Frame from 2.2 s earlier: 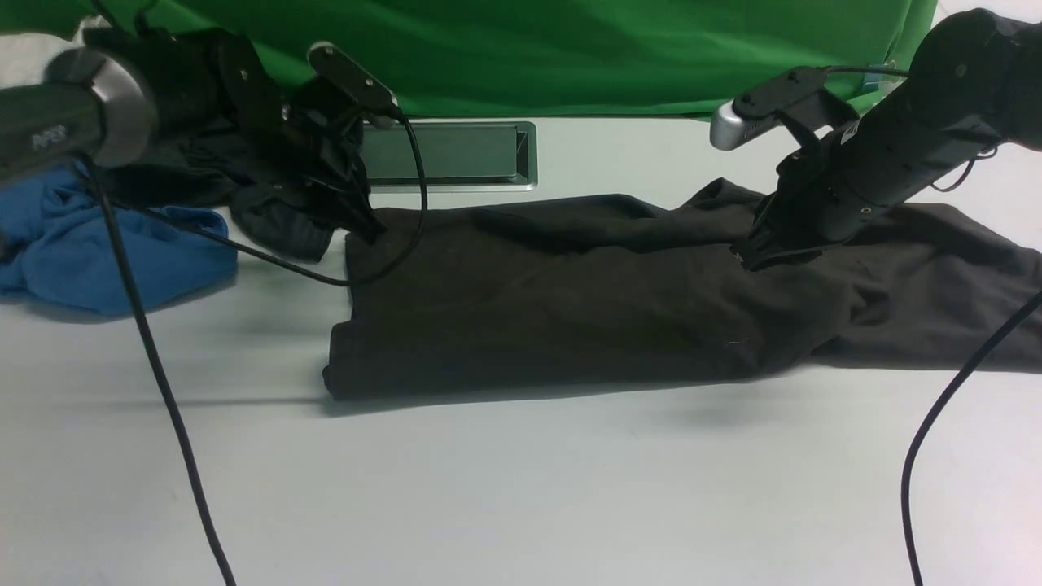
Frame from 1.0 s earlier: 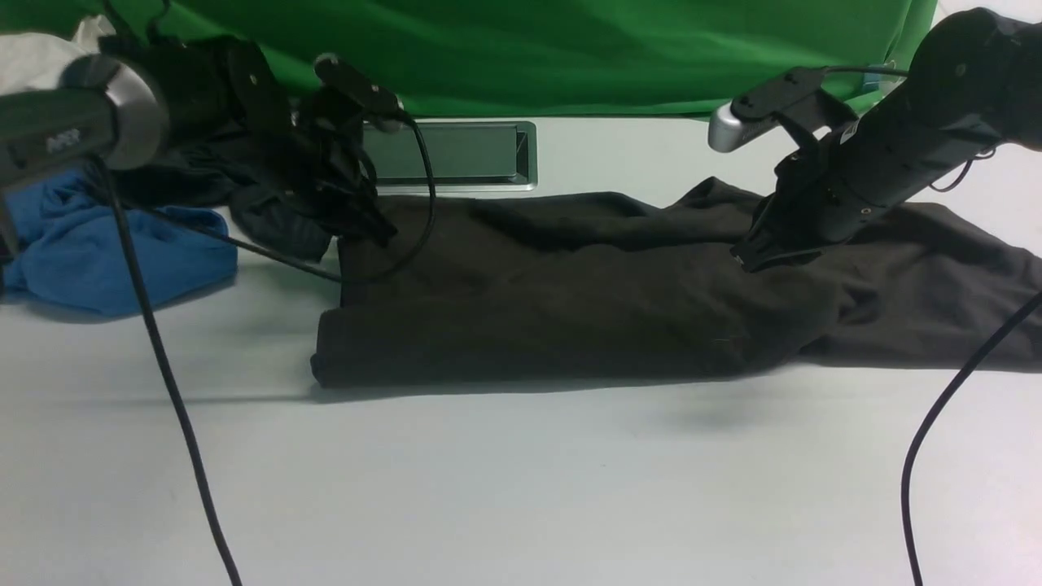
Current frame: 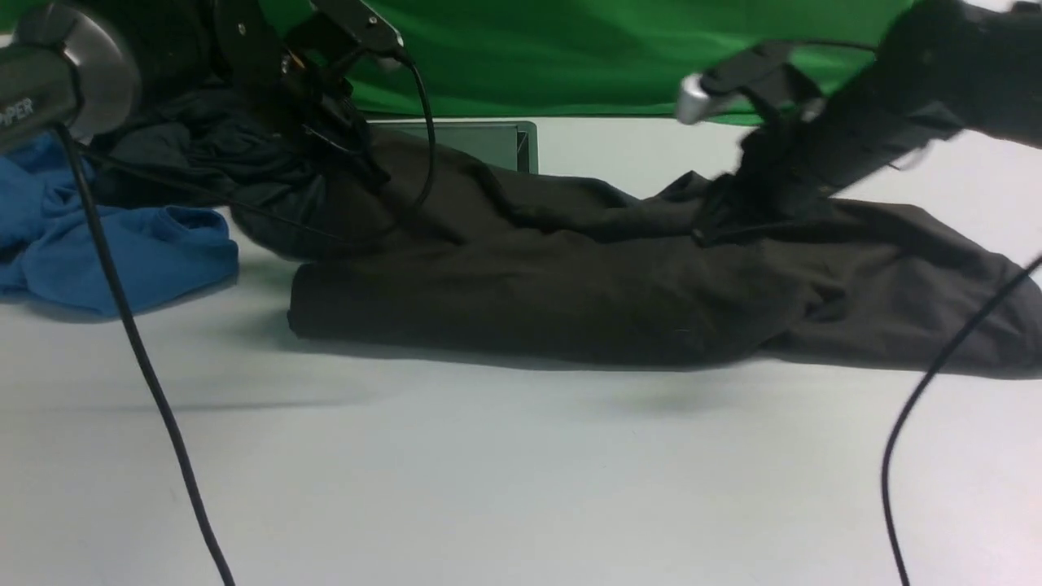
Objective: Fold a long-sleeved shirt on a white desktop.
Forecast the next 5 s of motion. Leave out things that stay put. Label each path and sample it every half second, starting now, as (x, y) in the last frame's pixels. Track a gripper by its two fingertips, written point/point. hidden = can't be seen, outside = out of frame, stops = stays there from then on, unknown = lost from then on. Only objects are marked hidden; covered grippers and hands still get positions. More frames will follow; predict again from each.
dark long-sleeved shirt: (638, 270) (640, 273) (641, 275) (638, 271) (638, 270) (638, 270) (638, 270) (638, 270) (651, 273) (691, 281) (741, 291)
robot's left gripper: (357, 152)/(359, 155) (351, 147)/(371, 166) (370, 160)/(377, 165) (429, 211)/(430, 212) (421, 224)/(423, 225) (414, 327)/(415, 329) (388, 327)/(389, 328) (407, 285)/(409, 286) (411, 290)/(412, 291) (405, 298)/(406, 299) (401, 257)/(402, 258)
robot's right gripper: (695, 232)/(720, 218) (599, 219)/(618, 206) (586, 231)/(593, 224) (642, 154)/(653, 148) (806, 119)/(816, 117) (778, 225)/(785, 224) (966, 179)/(979, 179) (977, 323)/outside (969, 319)/(999, 327) outside outside

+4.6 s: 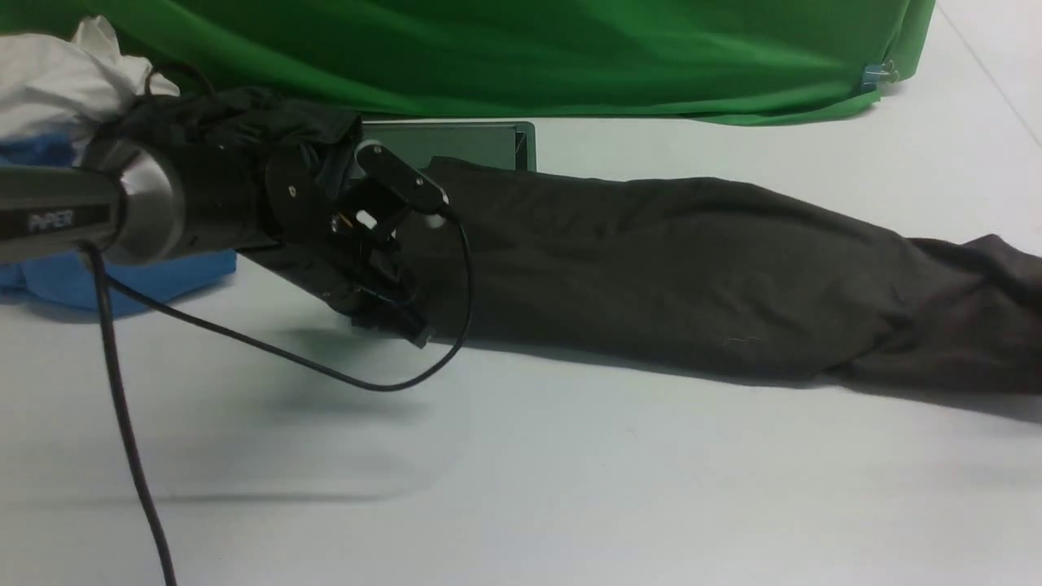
dark long-sleeved shirt: (707, 282) (749, 293) (702, 276) (659, 268) (632, 273) (621, 273) (615, 268) (609, 262) stops
robot's left gripper: (406, 308)/(407, 309) (399, 196)/(400, 198) (351, 13)/(354, 14) (348, 7)/(350, 9) (348, 8)/(350, 10) (353, 16)/(355, 18) (520, 188)/(522, 190) (483, 293)/(484, 294) (424, 89)/(426, 91) (159, 276)/(163, 278) (60, 402)/(64, 405)
robot's right gripper: outside outside (918, 66)/(931, 69) (612, 64)/(623, 66) (507, 147)/(521, 149) (600, 105)/(639, 104) (786, 233)/(799, 231) (737, 229)/(747, 226) (792, 116)/(804, 112) (973, 192)/(990, 189) outside

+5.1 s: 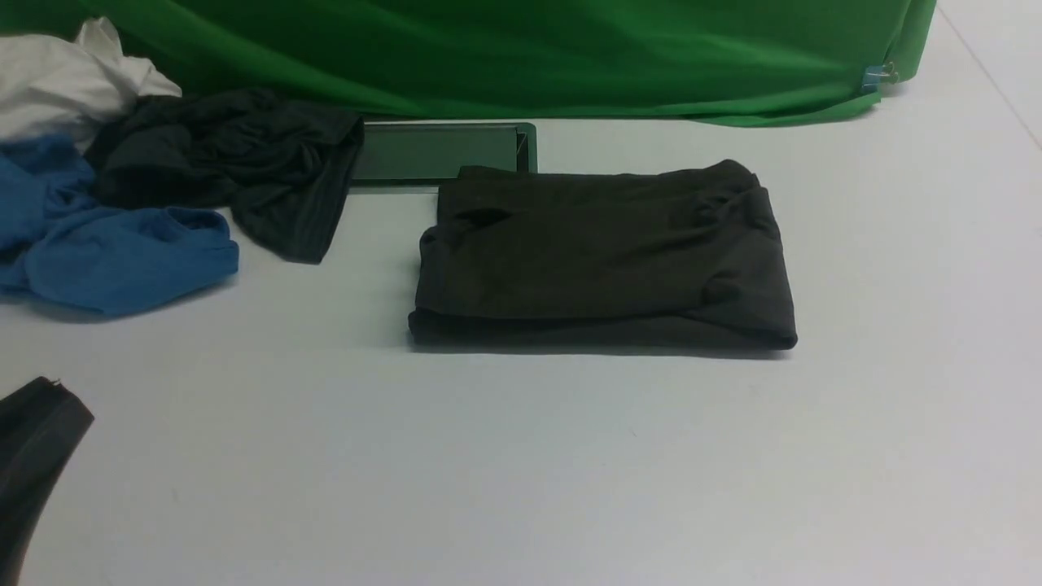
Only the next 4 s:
robot's left gripper: (59, 403)/(63, 405) (58, 403)/(62, 405) (58, 403)/(62, 405) (57, 403)/(61, 405) (57, 403)/(61, 405) (56, 402)/(60, 404) (25, 440)/(29, 440) (75, 495)/(79, 496) (63, 484)/(67, 485)

